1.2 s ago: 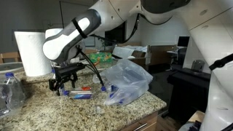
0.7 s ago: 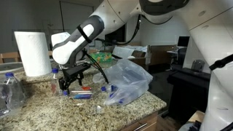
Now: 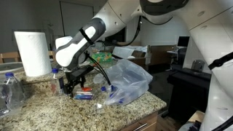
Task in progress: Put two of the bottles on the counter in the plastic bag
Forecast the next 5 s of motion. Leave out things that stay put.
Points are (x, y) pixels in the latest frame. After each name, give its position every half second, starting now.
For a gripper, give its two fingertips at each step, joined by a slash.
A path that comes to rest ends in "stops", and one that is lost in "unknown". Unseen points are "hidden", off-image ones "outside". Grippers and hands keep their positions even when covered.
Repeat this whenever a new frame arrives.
clear water bottle with blue cap: (81, 94) (84, 93) (90, 88) (99, 83) (103, 81) (106, 79) (108, 78) (112, 76) (117, 74) (120, 72) (122, 72)
translucent plastic bag: (126, 82) (126, 82) (128, 81) (130, 79) (132, 78) stops
gripper: (83, 89)/(73, 97) (81, 90)/(75, 96) (89, 85)/(84, 91) (98, 80)/(94, 85) (102, 79)/(98, 85) (101, 79)/(98, 85) (103, 79)/(100, 84) (109, 75)/(109, 81) (114, 75)/(116, 79) (119, 74)/(123, 78) (119, 73)/(125, 74)

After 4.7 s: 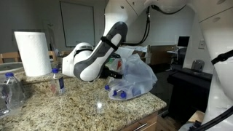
clear water bottle with blue cap: (122, 71) (123, 72) (123, 74) (123, 77) (123, 79) stops
gripper: (120, 74)/(125, 76) (119, 72)/(125, 72) (115, 71)/(124, 71) (114, 71)/(123, 71) (111, 71)/(118, 72) (104, 71)/(109, 72) (90, 76)/(88, 77) (71, 79)/(63, 81) (72, 75)/(64, 78) (78, 47)/(70, 50) (79, 43)/(70, 45)

